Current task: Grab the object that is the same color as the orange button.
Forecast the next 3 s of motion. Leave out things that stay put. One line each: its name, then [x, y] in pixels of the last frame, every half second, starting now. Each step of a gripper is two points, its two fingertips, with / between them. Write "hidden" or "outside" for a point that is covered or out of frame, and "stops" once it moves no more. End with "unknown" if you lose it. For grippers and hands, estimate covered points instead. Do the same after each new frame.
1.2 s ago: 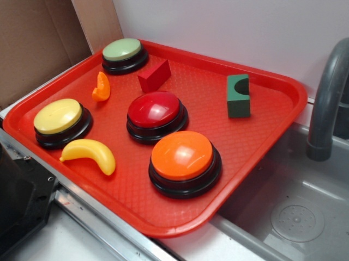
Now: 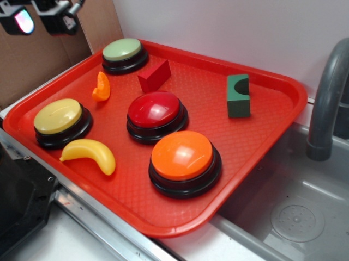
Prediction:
orange toy fruit slice: [101, 87] [101, 87] [101, 87] [101, 87] [96, 86] [91, 77] [97, 65]
robot's right gripper: [32, 36]/[68, 36] [60, 62]/[96, 62] [76, 84]/[111, 84] [88, 101]/[121, 103] [84, 100]/[106, 103] [87, 100]/[100, 103] [94, 88]/[107, 93]

